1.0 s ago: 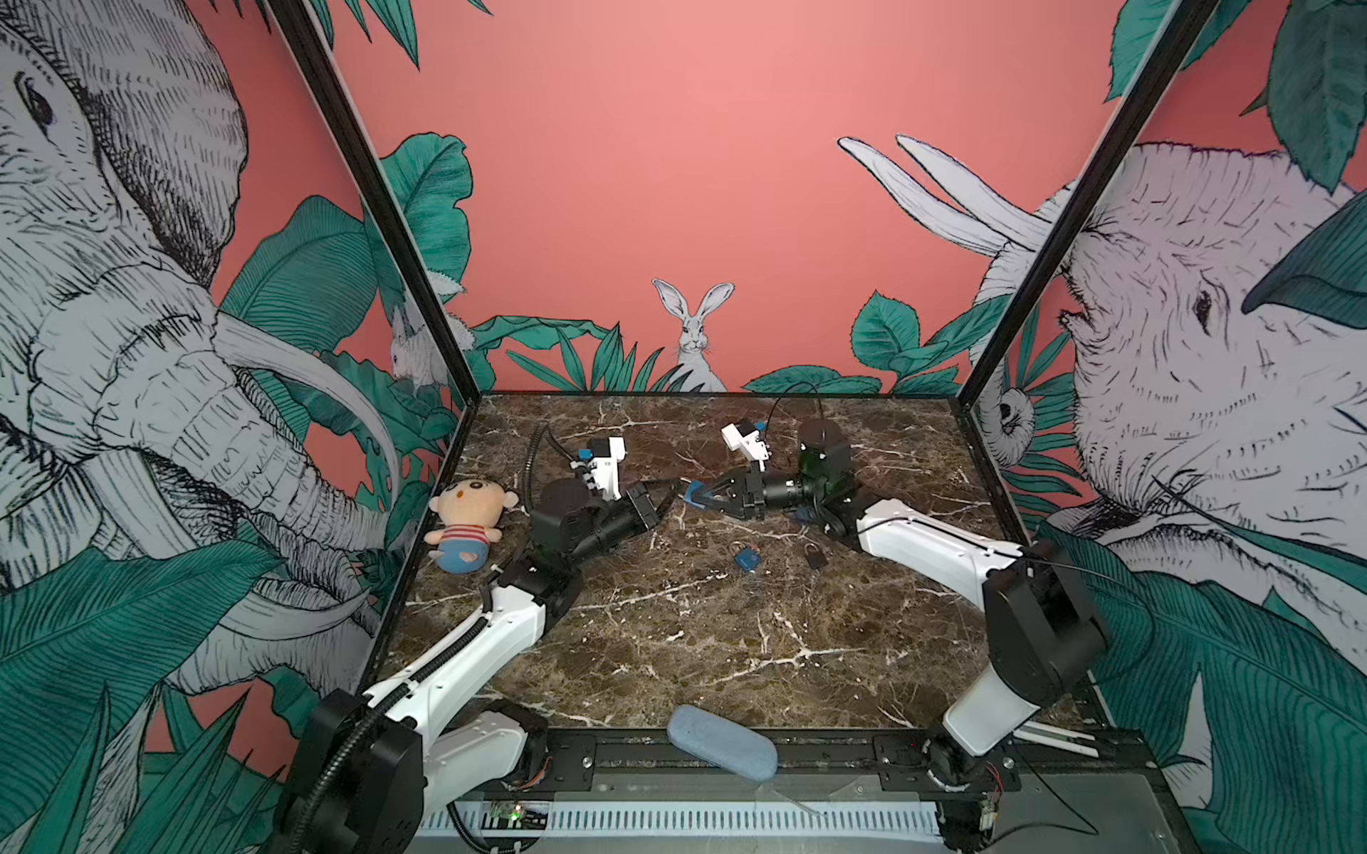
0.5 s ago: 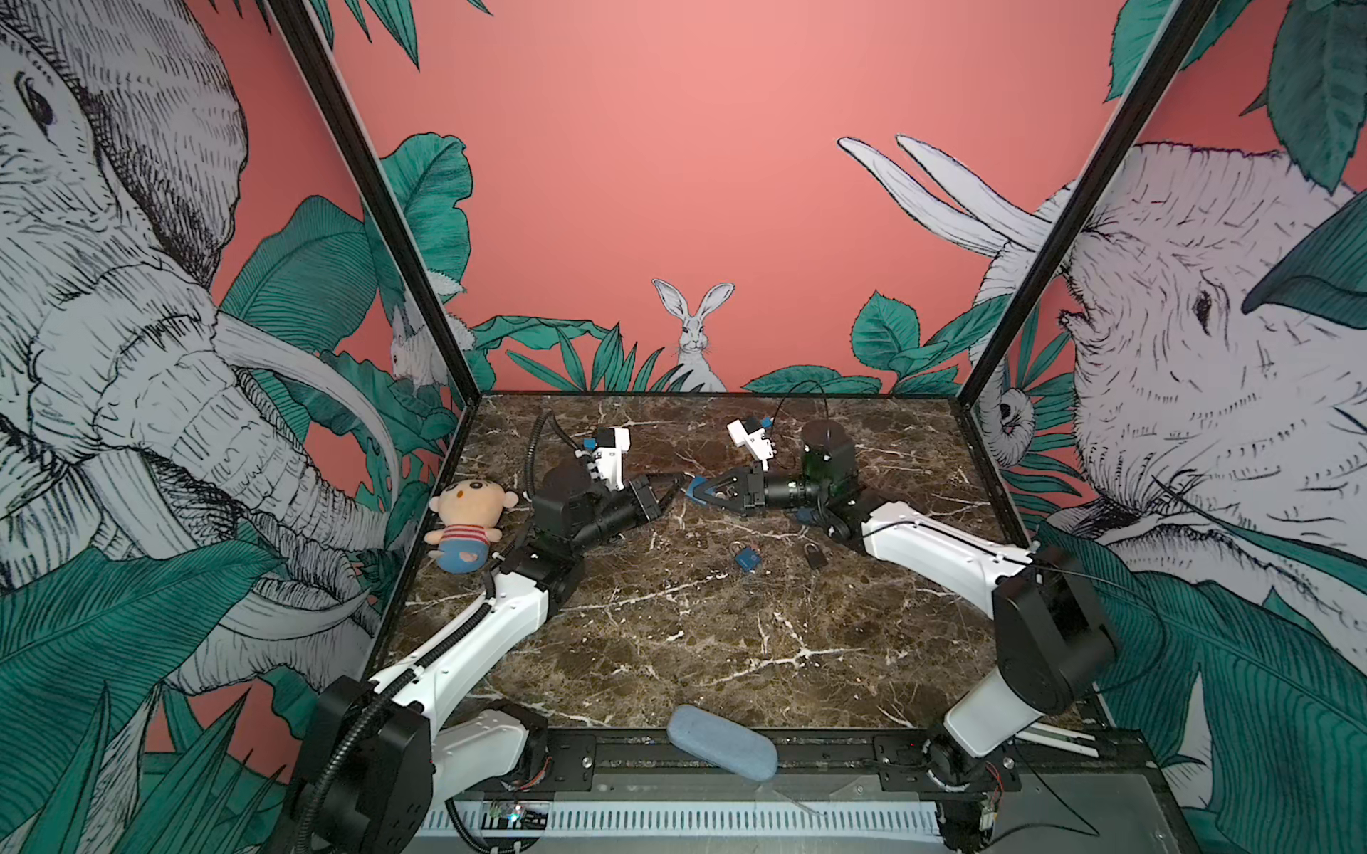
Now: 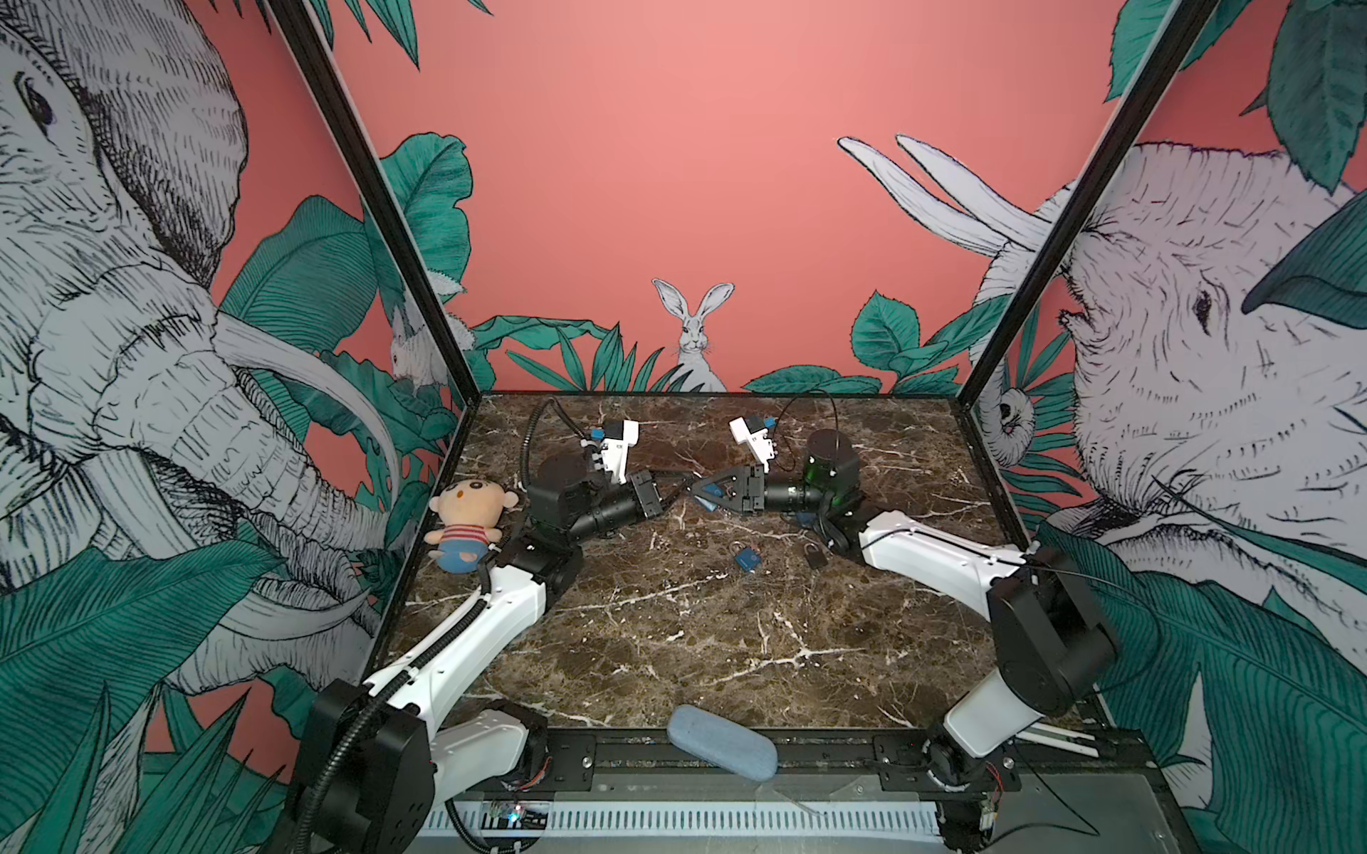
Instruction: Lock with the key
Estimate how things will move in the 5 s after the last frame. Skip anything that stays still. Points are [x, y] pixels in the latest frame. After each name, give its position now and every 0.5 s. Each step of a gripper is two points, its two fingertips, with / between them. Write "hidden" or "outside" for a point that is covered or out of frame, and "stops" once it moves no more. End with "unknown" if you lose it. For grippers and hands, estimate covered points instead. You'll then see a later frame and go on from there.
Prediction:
blue padlock: [705, 493] [696, 495] [691, 488] [690, 487] [687, 483] [677, 476] [663, 475] [666, 521] [675, 564] [675, 582] [675, 585]
robot's left gripper: [693, 481]/[694, 480] [682, 483]/[683, 482] [674, 474]/[675, 473] [672, 471]/[673, 471] [671, 468]/[672, 468] [662, 463]/[663, 462] [645, 457]/[646, 456] [654, 511]/[655, 510] [673, 554]/[674, 553] [673, 567]/[675, 566] [666, 567]/[671, 564]
robot's right gripper: [692, 488]/[694, 491] [702, 485]/[704, 489] [712, 493]/[713, 495] [708, 495]/[709, 497] [705, 498]/[705, 498] [704, 495]/[704, 496] [716, 503]/[716, 503] [738, 514]/[738, 514] [740, 524]/[740, 524] [735, 526]/[735, 526] [723, 525]/[723, 525]

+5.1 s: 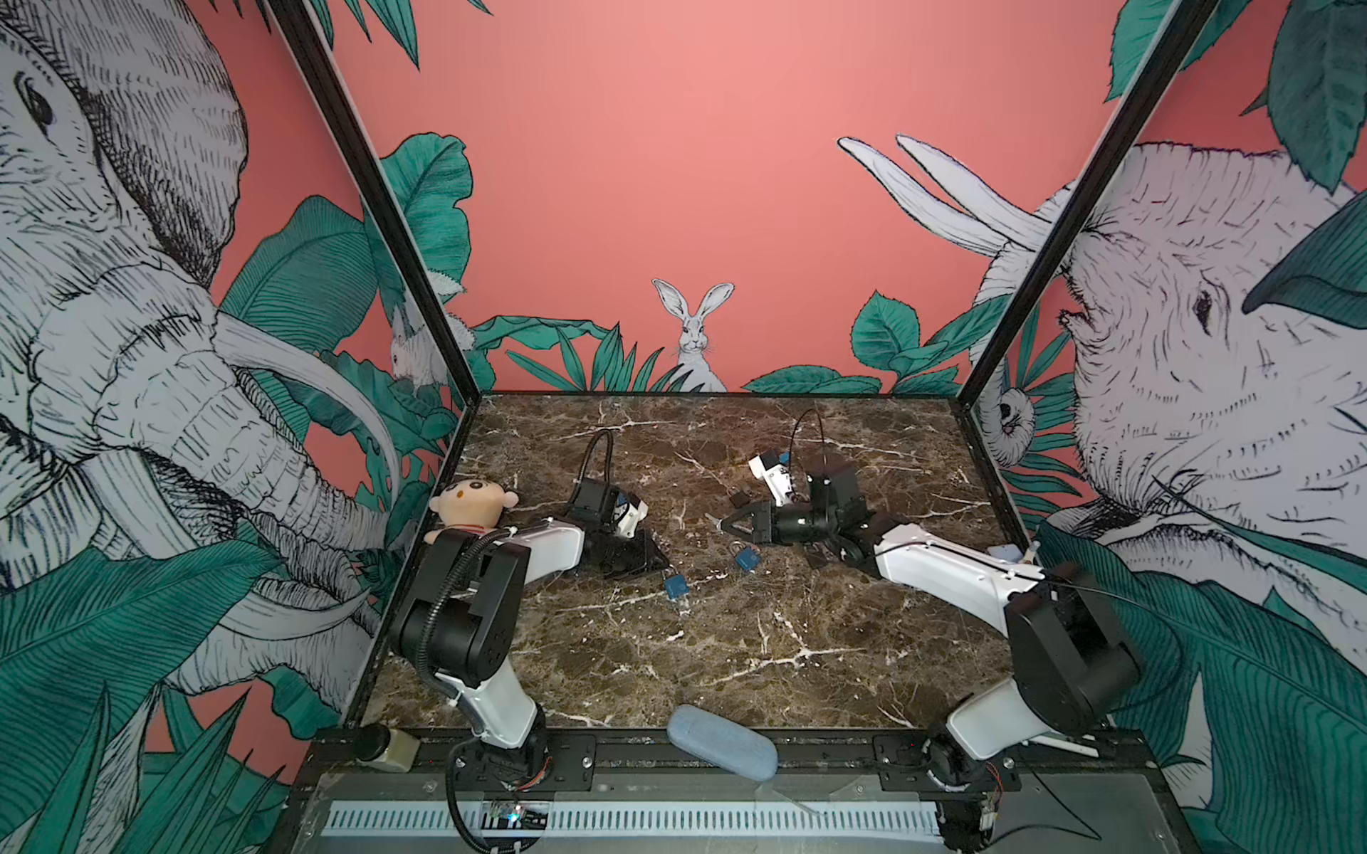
robot's left gripper: [663, 567]/[670, 564] [642, 546]/[652, 543] [632, 530]/[642, 526] [632, 535]/[641, 531] [629, 531]/[639, 527] [608, 500]/[625, 495] [575, 474]/[612, 467] [538, 473]/[581, 473] [537, 494]/[578, 499] stops
robot's right gripper: [722, 527]/[722, 527] [706, 552]/[707, 552] [689, 578]/[690, 578] [692, 579]/[692, 579] [696, 572]/[703, 573] [699, 515]/[739, 502] [794, 485]/[844, 472] [881, 508]/[938, 508] [885, 511]/[939, 514] [879, 509]/[931, 510] [875, 508]/[925, 508]

